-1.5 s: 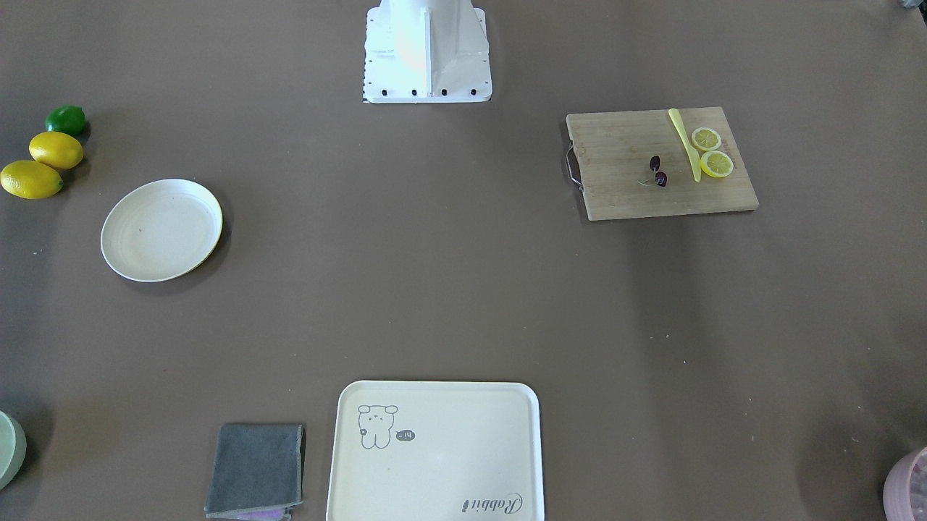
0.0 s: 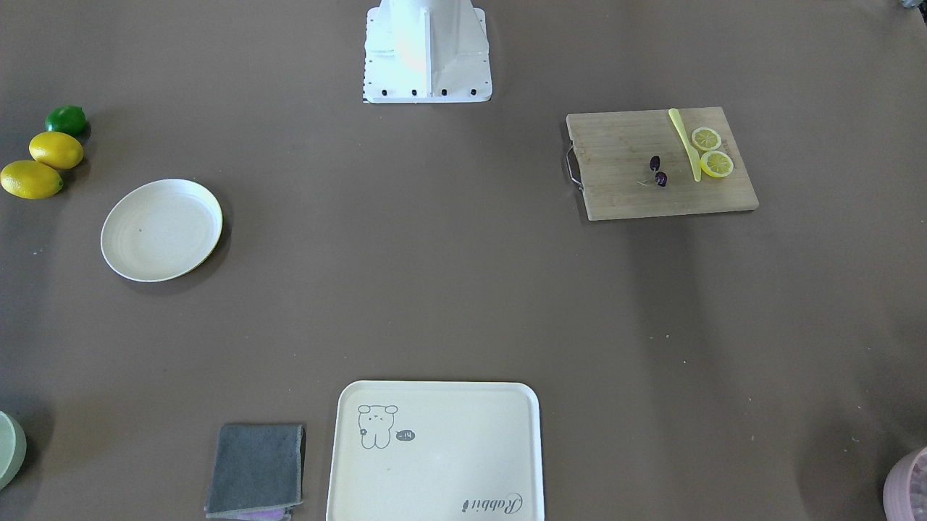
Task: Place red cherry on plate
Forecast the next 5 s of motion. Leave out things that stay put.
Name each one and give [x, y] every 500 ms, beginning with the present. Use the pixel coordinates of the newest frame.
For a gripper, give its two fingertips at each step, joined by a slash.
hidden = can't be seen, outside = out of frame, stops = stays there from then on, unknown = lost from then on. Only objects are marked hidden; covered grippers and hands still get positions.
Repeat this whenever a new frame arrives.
robot's right gripper: outside outside outside outside outside [103, 274]/[48, 288] [152, 252]/[104, 265] [136, 226]/[88, 238] [128, 227]/[81, 237] [135, 230]/[95, 238] [135, 232]/[104, 238]

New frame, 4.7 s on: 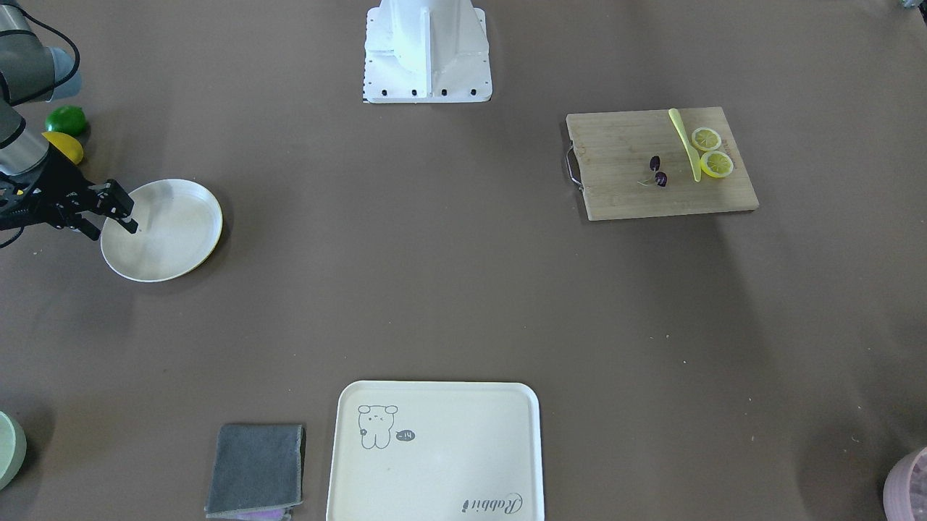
round white plate: [161, 230] [166, 229] [174, 228] [192, 220] [310, 227] [397, 232] [416, 235] [434, 238] [448, 240] stops
robot's left gripper: outside outside outside outside outside outside outside outside outside [904, 246]/[854, 237] [790, 206]/[742, 202]
robot's right gripper: [135, 231]/[100, 238] [133, 233]/[105, 238] [121, 238]/[119, 238] [139, 227]/[137, 227] [232, 240]/[229, 241] [362, 234]/[359, 235] [396, 235]/[393, 236] [397, 241]/[391, 242] [404, 237]/[365, 244] [341, 238]/[287, 247] [264, 256]/[208, 266]

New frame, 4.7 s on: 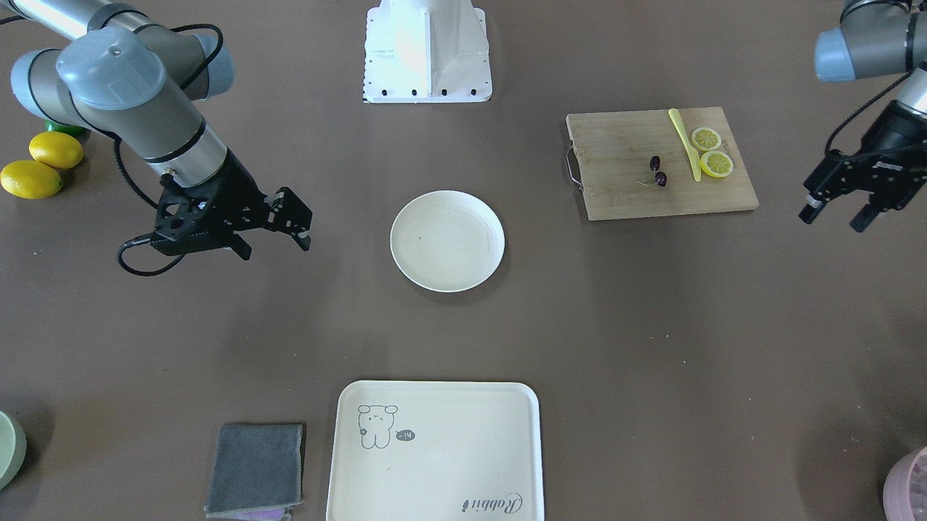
pair of dark red cherries: [658, 172] [658, 172] [658, 172] [658, 172] [658, 173] [658, 173] [661, 174] [664, 176] [657, 186] [539, 204] [462, 219]
robot's left gripper: [856, 231]/[808, 223] [758, 194]/[710, 193] [694, 187]/[651, 189] [689, 183]/[647, 185] [688, 177]/[647, 178] [676, 177]/[644, 177] [667, 180]/[655, 181] [670, 180]/[666, 181] [658, 191]/[654, 191] [542, 216]/[537, 216] [450, 224]/[445, 224]
robot's right gripper: [310, 247]/[255, 256] [251, 258]/[195, 269] [243, 262]/[186, 272] [238, 265]/[181, 275] [234, 268]/[176, 276] [233, 267]/[175, 276] [232, 266]/[175, 275] [233, 266]/[175, 275] [234, 265]/[176, 274] [229, 266]/[172, 275] [222, 269]/[165, 276]

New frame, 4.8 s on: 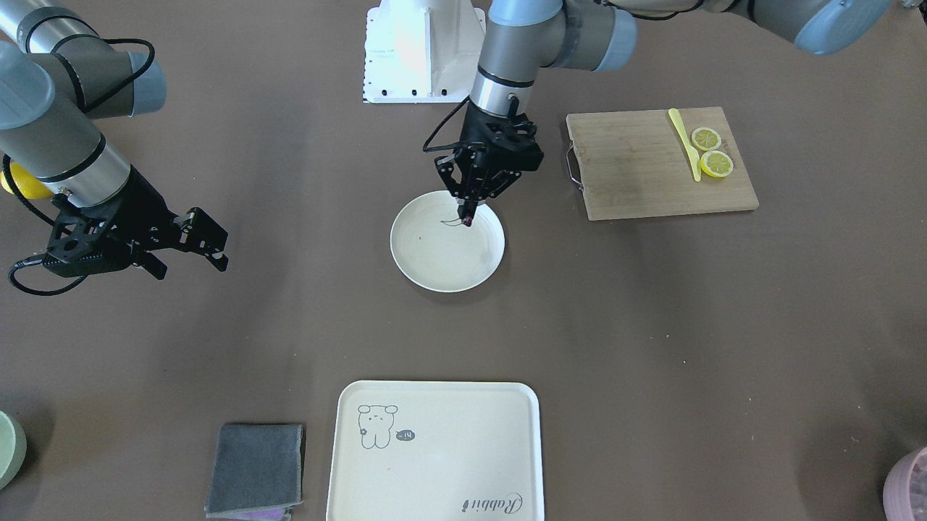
pair of dark red cherries: [465, 216] [457, 225] [450, 234] stops
robot's left gripper: [469, 217]/[464, 217] [448, 237]/[443, 237] [453, 239]/[441, 240] [491, 238]/[439, 236] [644, 310]/[582, 311] [809, 333]/[742, 339] outside/[886, 313] outside outside outside outside
robot's right gripper: [224, 268]/[167, 275] [220, 269]/[163, 276] [222, 270]/[164, 277] [222, 270]/[165, 278] [190, 284]/[130, 290] [83, 300]/[16, 311] outside outside outside outside outside

